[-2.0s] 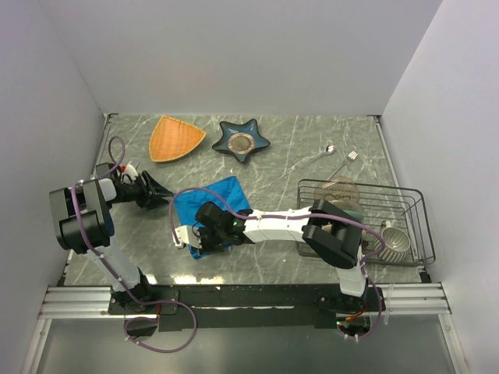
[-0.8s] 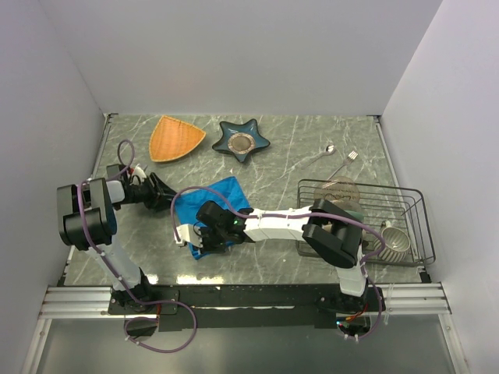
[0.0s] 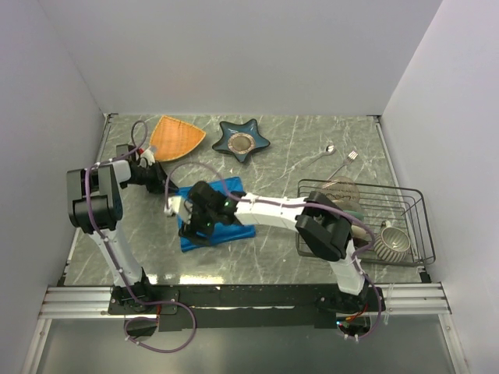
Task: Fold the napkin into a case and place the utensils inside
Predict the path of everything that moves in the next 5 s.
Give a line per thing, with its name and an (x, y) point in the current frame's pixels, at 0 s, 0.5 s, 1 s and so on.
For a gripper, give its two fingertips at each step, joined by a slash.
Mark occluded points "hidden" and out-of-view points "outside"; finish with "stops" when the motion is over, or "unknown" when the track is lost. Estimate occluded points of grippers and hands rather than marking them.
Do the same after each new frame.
robot's left gripper: (177, 189)/(178, 189) (165, 179)/(173, 174) (188, 192)/(191, 188) (186, 192)/(190, 186) (182, 207)/(183, 200) (162, 177)/(167, 171) (171, 180)/(177, 177) (178, 185)/(181, 184) (181, 185)/(181, 185) (180, 188)/(180, 188) (184, 206)/(184, 206)
robot's right gripper: (194, 243)/(196, 225) (209, 214)/(223, 202) (220, 225)/(231, 225) (223, 224)/(229, 225) (194, 246)/(197, 247) (197, 236)/(202, 238) (212, 216)/(217, 217) (220, 225)/(225, 225) stops

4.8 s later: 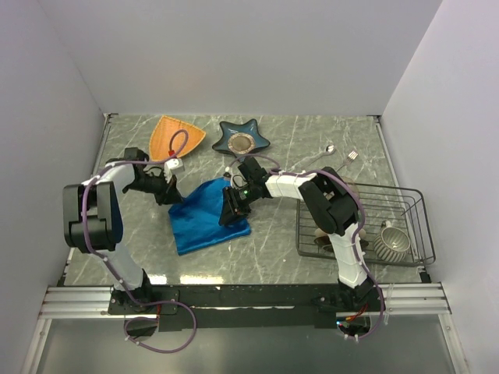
blue cloth napkin: (208, 217) (207, 221) (207, 222) (209, 225) (211, 229) (211, 232) (211, 233) stops
robot's left gripper: (184, 201)/(184, 201) (182, 219)/(182, 219) (182, 223)/(182, 223) (182, 230)/(182, 230) (182, 239)/(182, 239) (182, 240)/(182, 240) (182, 240)/(182, 240) (181, 242)/(181, 242) (183, 239)/(179, 247) (173, 211)/(172, 221) (174, 223)/(174, 233)
robot's right gripper: (220, 224)/(225, 224) (221, 221)/(225, 221) (229, 223)/(230, 223) (233, 228)/(233, 228) (233, 227)/(233, 227) (220, 207)/(221, 207) (203, 202)/(208, 203) (205, 206)/(211, 206) (204, 208)/(209, 209) stops

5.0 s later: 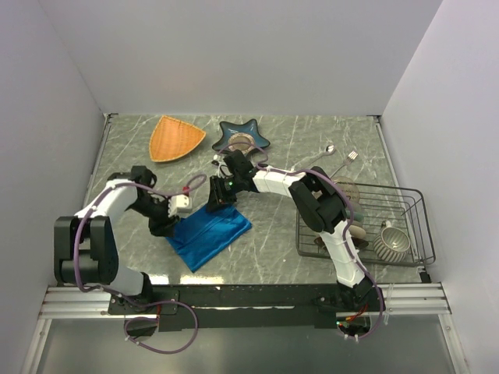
blue cloth napkin: (208, 235) (209, 235) (207, 225) stops
robot's left gripper: (174, 226)/(174, 236) (169, 229)/(169, 239) (176, 202)/(176, 211) (167, 186)/(170, 195) (179, 188)/(187, 188) (180, 195)/(186, 193) (182, 196)/(186, 194) (179, 199)/(185, 196) (178, 199)/(184, 196) (179, 196)/(179, 196) (177, 207)/(177, 207)
robot's right gripper: (207, 211)/(211, 211) (209, 211)/(213, 211) (216, 212)/(221, 212) (212, 203)/(217, 203) (201, 203)/(206, 204) (205, 212)/(209, 212) stops

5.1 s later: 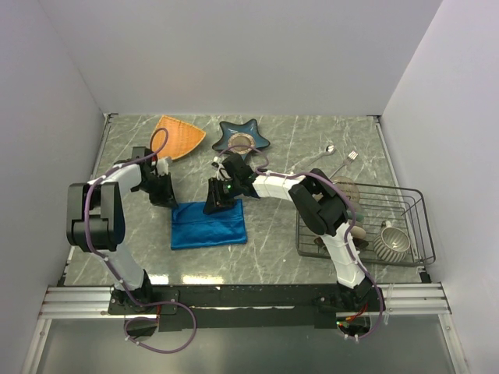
robot's left gripper: (177, 207)/(178, 207) (177, 208)/(178, 208) (178, 209)/(179, 209) (178, 209)/(179, 209) (170, 192)/(172, 191) (186, 218)/(186, 218) (186, 220)/(186, 220) (177, 193)/(177, 193) (181, 213)/(181, 213) (176, 217)/(176, 217) (177, 218)/(177, 218)
robot's right gripper: (204, 212)/(209, 212) (190, 198)/(195, 200) (181, 204)/(183, 205) (183, 204)/(183, 204) (184, 209)/(184, 209) (184, 209)/(184, 209) (184, 209)/(184, 209) (184, 210)/(184, 210) (184, 210)/(184, 210) (181, 208)/(185, 210) (188, 216)/(195, 210)

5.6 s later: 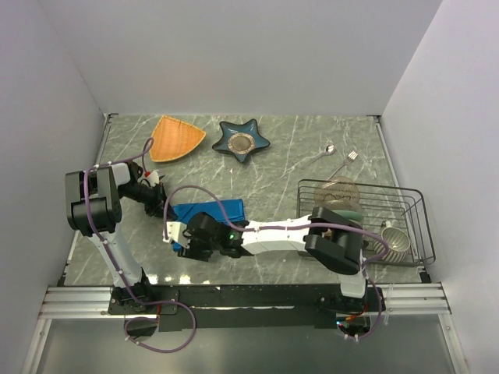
blue cloth napkin: (209, 224) (209, 224) (210, 223) (211, 223) (211, 223) (210, 224) (211, 218) (213, 212) stops
robot's right gripper: (191, 254)/(193, 240) (190, 253)/(190, 243) (192, 239)/(192, 239) (192, 222)/(192, 222) (195, 238)/(196, 236) (193, 245)/(193, 237) (194, 231)/(194, 231) (190, 217)/(190, 217) (194, 224)/(194, 224) (194, 218)/(194, 218) (196, 212)/(196, 212)

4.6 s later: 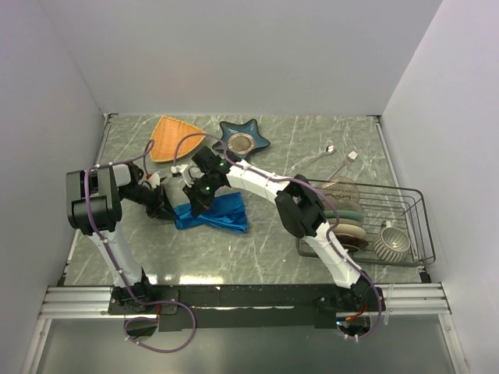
robot's left gripper: (179, 219)/(179, 219) (179, 219)/(179, 219) (164, 203)/(170, 199) (166, 192)/(171, 196) (181, 204)/(183, 215) (184, 204)/(185, 214) (184, 213)/(184, 213) (184, 215)/(184, 215) (182, 206)/(182, 206) (183, 200)/(183, 200) (186, 198)/(186, 198)
robot's right gripper: (194, 215)/(194, 215) (195, 213)/(195, 213) (195, 213)/(195, 213) (195, 214)/(195, 214) (194, 215)/(194, 215) (193, 216)/(193, 216) (193, 217)/(193, 217) (212, 200)/(216, 200) (225, 215)/(225, 215) stops

